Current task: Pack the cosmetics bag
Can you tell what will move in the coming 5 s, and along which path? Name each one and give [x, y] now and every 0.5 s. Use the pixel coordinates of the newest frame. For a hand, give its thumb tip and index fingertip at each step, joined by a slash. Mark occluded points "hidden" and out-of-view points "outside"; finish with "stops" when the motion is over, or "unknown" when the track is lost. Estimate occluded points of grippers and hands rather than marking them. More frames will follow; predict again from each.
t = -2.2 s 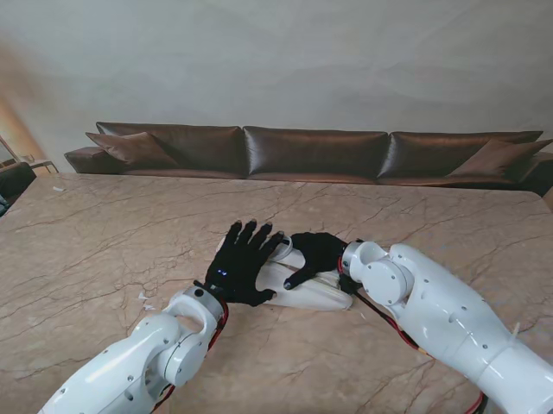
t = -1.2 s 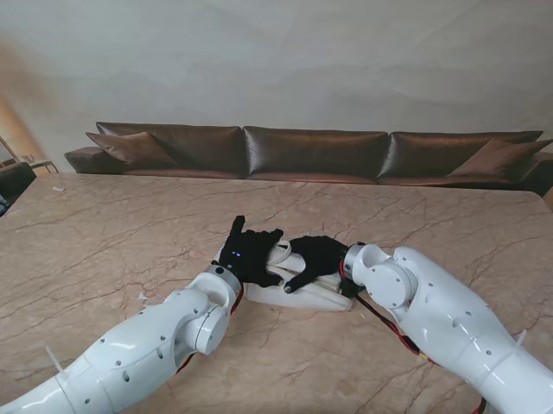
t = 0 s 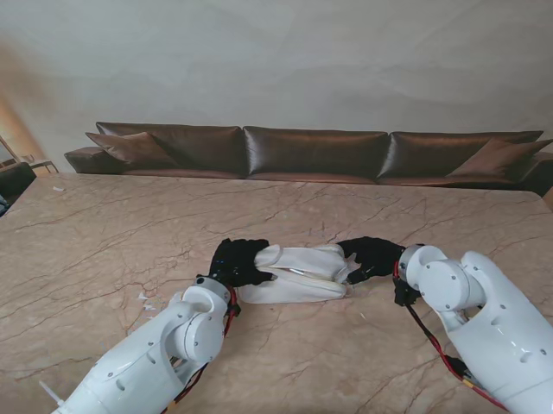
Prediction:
white zippered cosmetics bag: [289, 273] [276, 273] [272, 270] [272, 268] [273, 269] [271, 270] [270, 269] stops
left hand: [274, 277]/[267, 244] [258, 276]/[250, 243] [251, 276]/[242, 243] [251, 273]/[243, 241] [252, 275]/[244, 241] stops
right hand: [348, 281]/[334, 246] [355, 284]/[332, 261] [341, 278]/[322, 252] [331, 279]/[322, 253] [331, 281]/[325, 268] [328, 279]/[325, 273] [329, 271]/[326, 267] [331, 267]/[327, 264] [328, 267]/[323, 263] [328, 259]/[323, 256] [333, 255]/[327, 251]

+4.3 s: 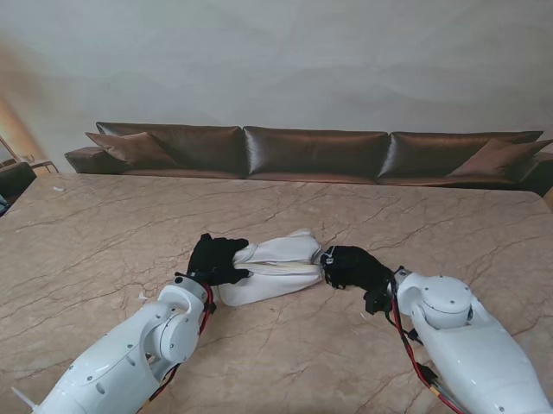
left hand: [251, 274]/[248, 243] [251, 275]/[247, 244] [252, 276]/[245, 245] [254, 277]/[246, 245] [254, 281]/[249, 247] [255, 283]/[254, 249] [257, 283]/[254, 250] [259, 281]/[250, 248] [255, 279]/[244, 247] [243, 281]/[230, 249] [246, 280]/[235, 250]
right hand: [327, 260]/[322, 258] [331, 256]/[326, 253] [335, 252]/[329, 248] [342, 254]/[335, 249] [343, 258]/[336, 253] [338, 257]/[332, 254] [342, 260]/[335, 255] [349, 263]/[342, 258] [346, 264]/[340, 260] [334, 266]/[329, 262] [335, 265]/[329, 260]

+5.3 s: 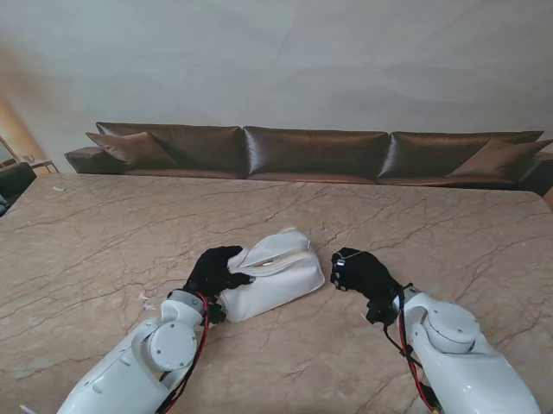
white zippered cosmetics bag: [270, 275] [276, 276] [278, 279] [285, 281] [261, 292] [265, 292] [269, 292] [271, 289] stops
left hand: [253, 279]/[243, 249] [260, 283]/[251, 252] [263, 287]/[254, 257] [269, 292]/[262, 261] [242, 304]/[242, 271] [249, 304]/[250, 271] [256, 303]/[257, 270] [259, 299]/[256, 267] [263, 296]/[252, 263] [263, 295]/[253, 264] [258, 296]/[251, 265]
right hand: [339, 263]/[334, 258] [340, 254]/[334, 249] [337, 254]/[332, 249] [341, 258]/[336, 254] [330, 262]/[325, 258] [330, 258]/[324, 254] [330, 256]/[325, 251] [333, 258]/[327, 253] [336, 258]/[330, 253] [340, 250]/[334, 246] [338, 248]/[333, 244]

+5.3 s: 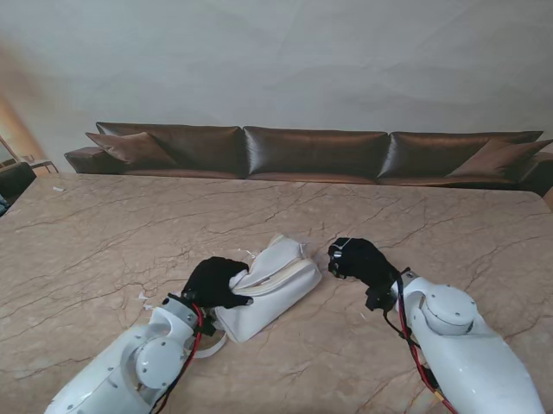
white zippered cosmetics bag: [265, 289] [258, 293] [264, 295] stops
left hand: [251, 301]/[249, 268] [243, 305]/[246, 272] [250, 306]/[256, 273] [253, 307]/[258, 273] [255, 309]/[261, 275] [257, 311]/[264, 277] [255, 312]/[261, 278] [256, 311]/[260, 277] [256, 308]/[259, 275] stops
right hand: [336, 254]/[330, 250] [330, 260]/[325, 256] [329, 264]/[323, 259] [327, 254]/[321, 250] [315, 250]/[309, 245] [301, 257]/[295, 252] [283, 265]/[278, 259] [281, 270]/[276, 263] [305, 277]/[297, 264] [309, 282]/[299, 257] [309, 287]/[299, 248]

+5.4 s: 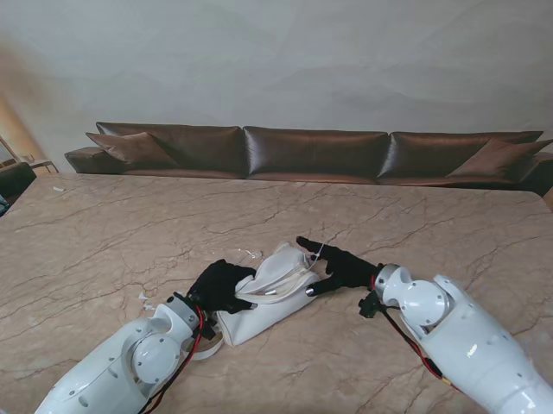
white zippered cosmetics bag: [265, 296] [266, 297] [266, 298] [260, 296] [255, 298] [254, 298] [254, 298] [253, 299] stops
left hand: [255, 306]/[256, 274] [257, 308]/[257, 276] [257, 307]/[259, 275] [251, 300]/[256, 264] [243, 282]/[250, 253] [271, 277]/[273, 247] [291, 278]/[294, 257] [287, 279]/[293, 261] [278, 281]/[285, 261] [264, 281]/[264, 271] [248, 280]/[247, 274]
right hand: [308, 292]/[298, 240] [308, 296]/[290, 245] [302, 297]/[293, 251] [294, 295]/[293, 255] [290, 296]/[292, 256] [288, 297]/[291, 257] [286, 298]/[290, 257] stops

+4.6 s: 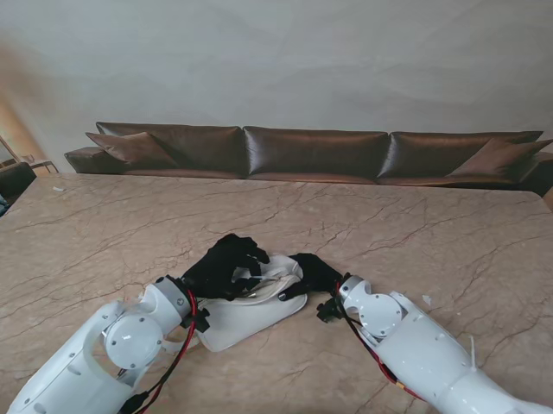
white zippered cosmetics bag: [249, 300] [249, 300] [252, 299] [255, 298] [259, 298] [264, 297] [269, 297] [270, 297] [269, 296] [267, 294] [263, 287]
left hand: [259, 281]/[257, 274] [245, 279]/[244, 274] [222, 290]/[225, 282] [199, 300]/[205, 291] [184, 307]/[193, 296] [195, 304]/[203, 295] [206, 300]/[214, 294] [207, 298]/[215, 294] [209, 299]/[217, 294] [207, 298]/[214, 292] [204, 292]/[209, 282]
right hand: [281, 297]/[285, 257] [283, 298]/[286, 258] [290, 299]/[294, 259] [298, 299]/[303, 261] [304, 300]/[307, 260] [302, 297]/[297, 248] [300, 294]/[287, 236] [258, 303]/[233, 243] [247, 312]/[217, 254] [241, 297]/[220, 263] [245, 287]/[233, 257]

